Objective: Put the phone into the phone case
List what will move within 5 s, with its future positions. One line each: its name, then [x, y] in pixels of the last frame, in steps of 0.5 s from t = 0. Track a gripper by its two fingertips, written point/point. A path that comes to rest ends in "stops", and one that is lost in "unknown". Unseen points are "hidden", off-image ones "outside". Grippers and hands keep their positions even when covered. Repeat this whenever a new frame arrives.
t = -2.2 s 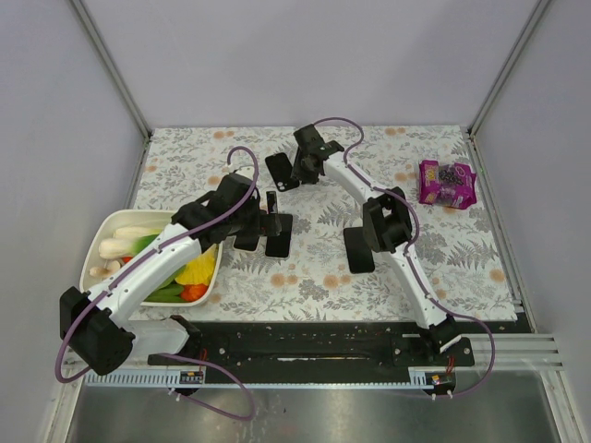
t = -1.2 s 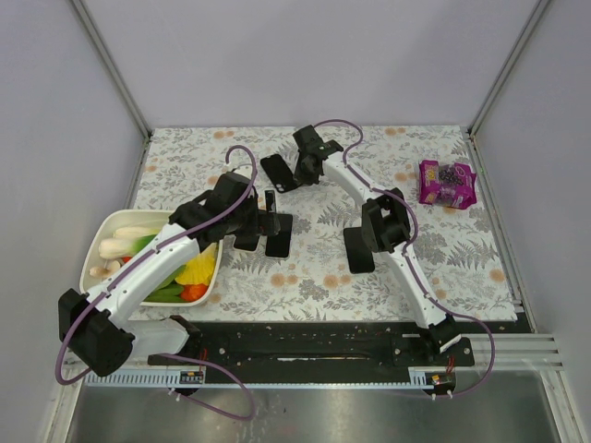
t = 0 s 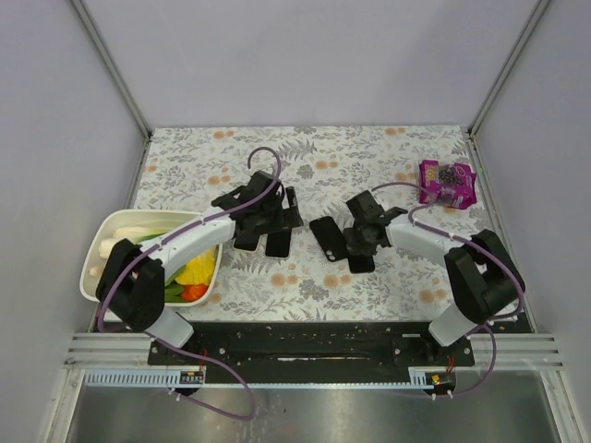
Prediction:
black phone case: [330, 238] [325, 254] [323, 260] [323, 260] [323, 260] [323, 260] [323, 260] [323, 260] [325, 260] [329, 260] [331, 259]
left gripper: [290, 188]/[301, 223] [301, 195]/[309, 230] [305, 202]/[312, 237] [307, 207]/[313, 244] [309, 212]/[315, 249] [311, 213]/[317, 250] [315, 216]/[320, 252] [321, 226]/[322, 259] [327, 231]/[324, 259] [330, 231]/[325, 255] [317, 229]/[313, 250]
right gripper: [345, 247]/[350, 253] [343, 267]/[349, 273] [338, 257]/[347, 272] [339, 232]/[343, 258] [339, 214]/[341, 248] [340, 215]/[342, 249] [341, 216]/[343, 251] [341, 218]/[343, 252] [344, 218]/[344, 253] [349, 215]/[346, 250] [342, 215]/[336, 251]

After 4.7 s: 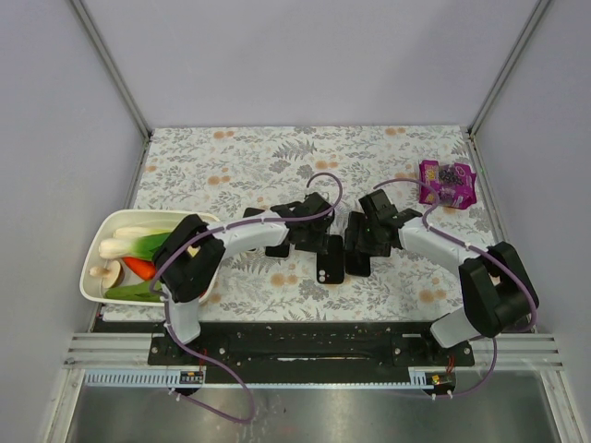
black smartphone: [357, 252] [336, 255] [332, 256] stops
left gripper: [331, 232]/[326, 253] [311, 228]/[309, 249] [310, 229]/[308, 250] [310, 229]/[308, 251] [310, 232]/[308, 252] [319, 237]/[316, 258] [321, 236]/[318, 258] [323, 237]/[319, 258] [325, 239]/[321, 258] [327, 240]/[323, 259] [329, 242]/[324, 260]
right gripper: [351, 214]/[346, 248] [331, 216]/[326, 253] [326, 216]/[321, 252] [323, 215]/[317, 251] [321, 211]/[315, 246] [340, 222]/[334, 255] [343, 224]/[336, 257] [344, 224]/[336, 258] [346, 224]/[338, 257] stops

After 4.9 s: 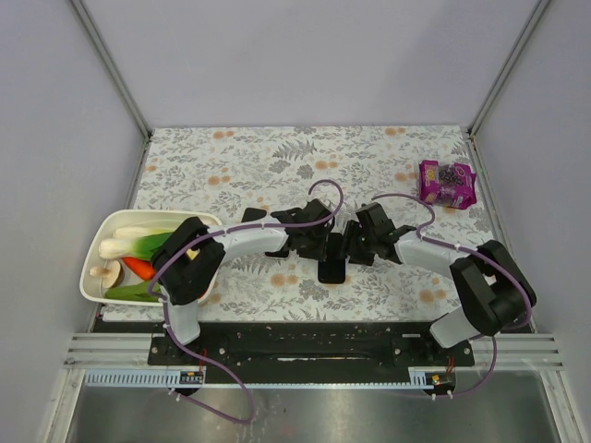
left gripper: [329, 242]/[324, 260] [329, 243]/[324, 260] [329, 246]/[324, 261] [329, 261]/[323, 277] [330, 276]/[325, 291] [328, 272]/[324, 286] [322, 253]/[318, 266] [314, 234]/[309, 242] [310, 250]/[305, 259] [314, 271]/[309, 282] [319, 274]/[313, 284]
right gripper: [349, 223]/[341, 257] [349, 219]/[340, 253] [346, 203]/[339, 237] [339, 185]/[335, 219] [339, 193]/[334, 227] [346, 198]/[339, 231] [356, 207]/[347, 237] [364, 216]/[354, 243] stops

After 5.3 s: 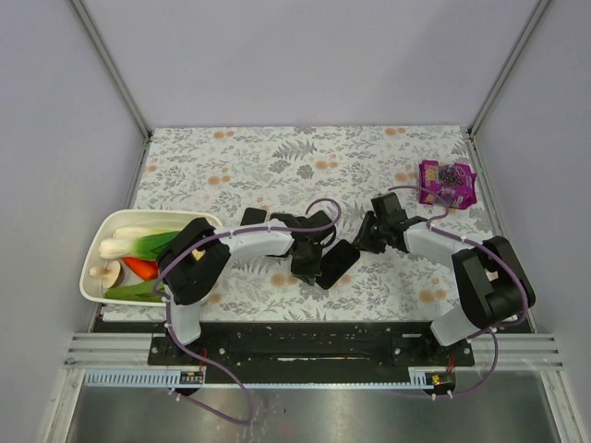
black phone case: [335, 264] [340, 260] [341, 253] stops
black smartphone: [335, 264] [340, 260] [341, 253] stops
left gripper: [319, 274]/[313, 284] [319, 262]/[313, 273] [321, 235]/[315, 243] [323, 230]/[318, 238] [314, 237]/[310, 244] [316, 242]/[313, 249] [319, 245]/[319, 250] [319, 245]/[319, 250] [319, 245]/[319, 250] [319, 243]/[319, 249] [323, 234]/[322, 249]
right gripper: [366, 217]/[355, 245] [376, 225]/[363, 248] [379, 235]/[365, 256] [378, 234]/[366, 258] [375, 235]/[367, 257] [371, 239]/[365, 256] [367, 241]/[361, 256] [364, 241]/[360, 256] [363, 235]/[357, 254] [364, 210]/[356, 243] [357, 188]/[350, 222]

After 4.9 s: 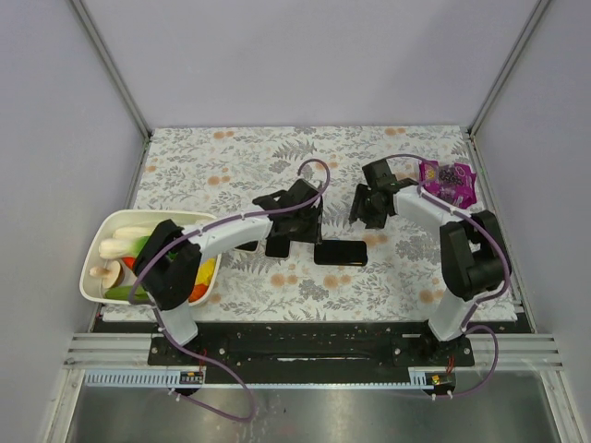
left gripper: [321, 230]/[320, 244] [336, 265]/[331, 282] [337, 260]/[333, 277] [339, 255]/[337, 271] [336, 253]/[332, 266] [332, 253]/[327, 263] [324, 248]/[319, 258] [315, 241]/[311, 250] [316, 241]/[313, 246] [318, 235]/[312, 241] [311, 237]/[309, 247]
right gripper: [358, 187]/[350, 221] [351, 190]/[349, 223] [353, 195]/[348, 229] [355, 200]/[347, 235] [359, 203]/[348, 237] [362, 205]/[348, 237] [366, 213]/[349, 243] [365, 219]/[351, 248] [361, 222]/[350, 251] [356, 227]/[346, 256] [352, 230]/[343, 261]

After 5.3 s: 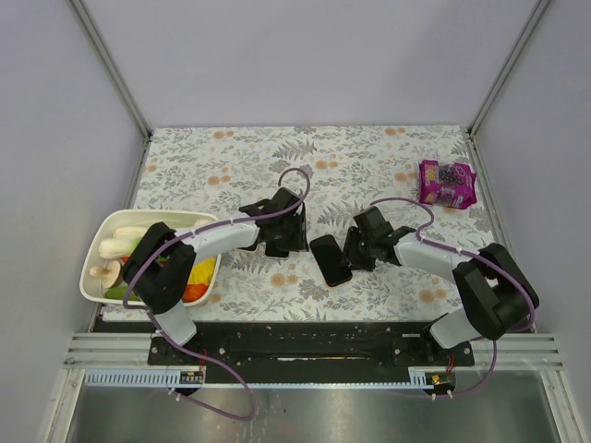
left gripper: [307, 238]/[307, 250] [314, 258]/[312, 270] [315, 258]/[313, 269] [316, 258]/[314, 269] [317, 258]/[317, 269] [318, 258]/[318, 269] stops
right gripper: [350, 232]/[342, 264] [350, 237]/[342, 269] [351, 242]/[345, 275] [351, 245]/[346, 276] [348, 250]/[345, 276] [342, 255]/[341, 277] [339, 257]/[339, 278] [340, 250]/[340, 276] [342, 245]/[341, 275] [340, 244]/[339, 274] [338, 242]/[336, 272]

